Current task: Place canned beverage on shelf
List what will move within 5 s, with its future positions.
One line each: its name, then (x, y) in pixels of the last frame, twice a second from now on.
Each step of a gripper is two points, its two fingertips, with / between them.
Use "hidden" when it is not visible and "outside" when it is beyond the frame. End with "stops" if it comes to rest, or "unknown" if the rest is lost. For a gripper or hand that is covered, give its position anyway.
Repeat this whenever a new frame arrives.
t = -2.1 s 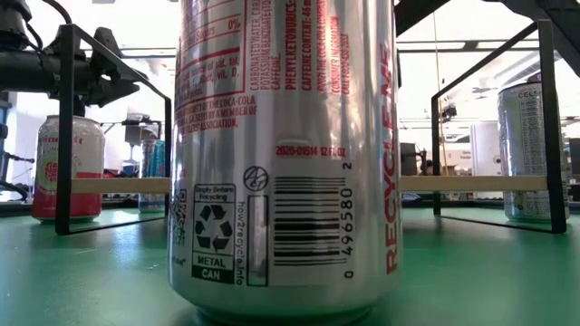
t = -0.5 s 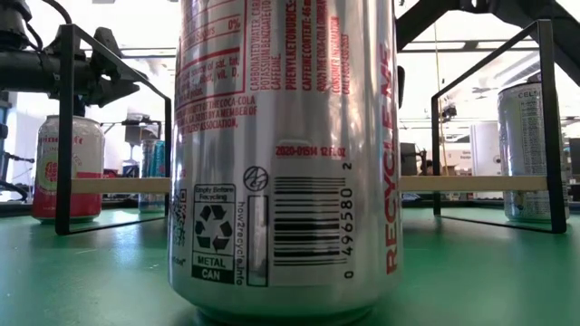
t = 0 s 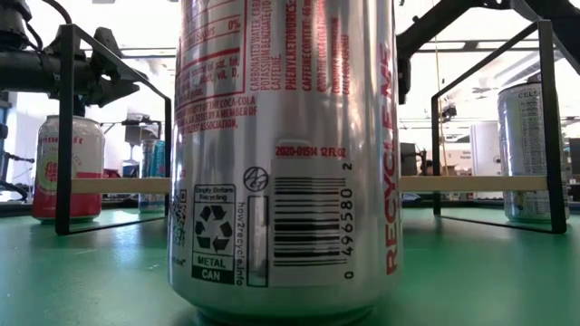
slim silver Celsius can: (533, 152) (533, 152) (533, 152) (533, 152) (533, 152) (533, 152) (533, 152) (531, 152) (516, 143) (474, 122) (432, 116)
robot's right gripper: (317, 88)/(355, 85) (392, 113)/(428, 97) (456, 114)/(489, 81) (495, 121)/(524, 82) (485, 104)/(551, 90) (481, 122)/(554, 113) (474, 132)/(548, 122) (479, 139)/(534, 127) (470, 121)/(510, 107) (446, 109)/(463, 97) (415, 105)/(425, 99)

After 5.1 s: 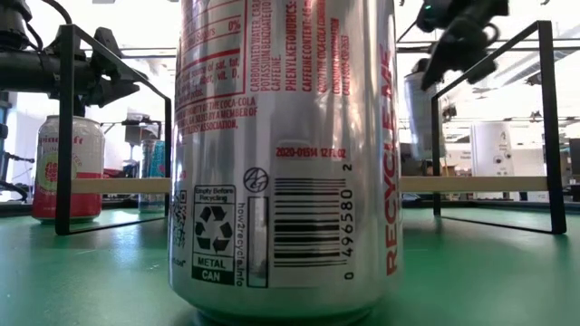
slim silver Celsius can: (423, 116) hidden (401, 94) (403, 104) (405, 114) stops
robot's right gripper: (404, 106)/(415, 99) (363, 102)/(382, 94) (372, 87)/(404, 77) (372, 90)/(411, 80) (367, 102)/(409, 95) (363, 93)/(417, 83) (387, 102)/(430, 89) (459, 88)/(501, 56) (540, 105)/outside (530, 120)/outside (531, 109)/outside

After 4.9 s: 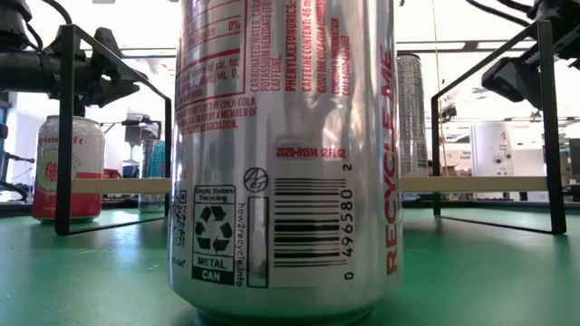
robot's right gripper: (528, 115)/outside (513, 93)/outside (491, 0)/(491, 63) outside/(482, 8) outside/(495, 27) outside/(555, 120) outside outside outside/(498, 33) outside/(475, 41) outside/(443, 26)

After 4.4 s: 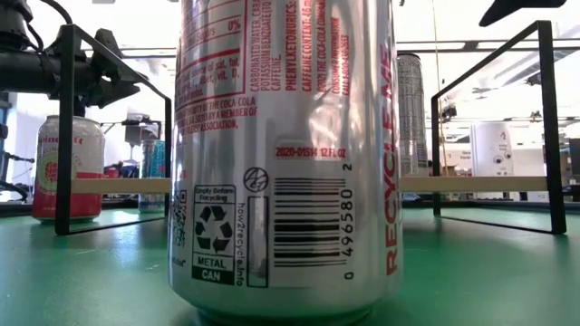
slim silver Celsius can: (404, 116) (404, 116) (404, 116) (404, 116) (404, 116) (404, 116) (404, 116) (404, 116) (404, 116) (419, 107) (425, 101)
robot's right gripper: outside/(475, 37) outside/(449, 21) (414, 4)/(422, 38) (392, 39)/(416, 61) (386, 42)/(411, 65) (379, 53)/(404, 75) (378, 65)/(406, 83) (377, 81)/(403, 95) (384, 85)/(400, 94) (403, 67)/(406, 80) (429, 49)/(413, 67)

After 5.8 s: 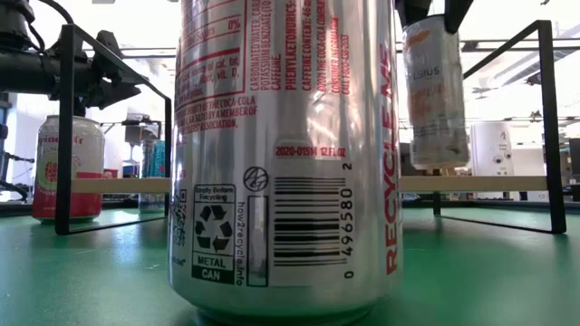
slim silver Celsius can: (435, 91) (420, 95) (416, 107) (409, 110) (407, 111) (405, 112) (404, 112) (404, 112) (406, 112) (413, 116) (413, 116)
robot's right gripper: (437, 49)/(407, 61) (431, 58)/(393, 62) (426, 70)/(389, 72) (418, 72)/(380, 73) (417, 79)/(380, 82) (415, 77)/(374, 80) (418, 76)/(376, 81) (403, 72)/(378, 81) (410, 77)/(379, 82) (415, 86)/(381, 88) (419, 84)/(380, 87)

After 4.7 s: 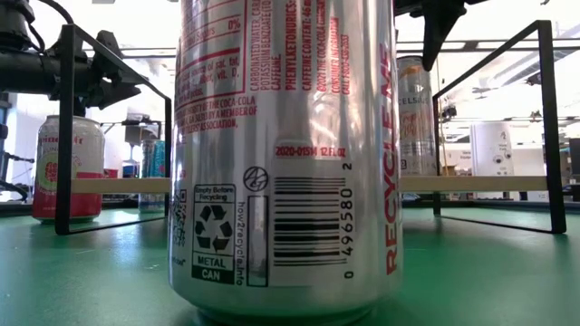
slim silver Celsius can: hidden hidden hidden hidden hidden hidden hidden hidden hidden (385, 84) (421, 85)
robot's right gripper: (415, 86)/(383, 88) (419, 82)/(380, 86) (415, 58)/(380, 60) outside/(364, 8) outside/(363, 25) (372, 5)/(362, 33) (366, 31)/(357, 52) (367, 36)/(359, 59) (364, 40)/(360, 63) (370, 25)/(387, 53) (397, 31)/(412, 53)

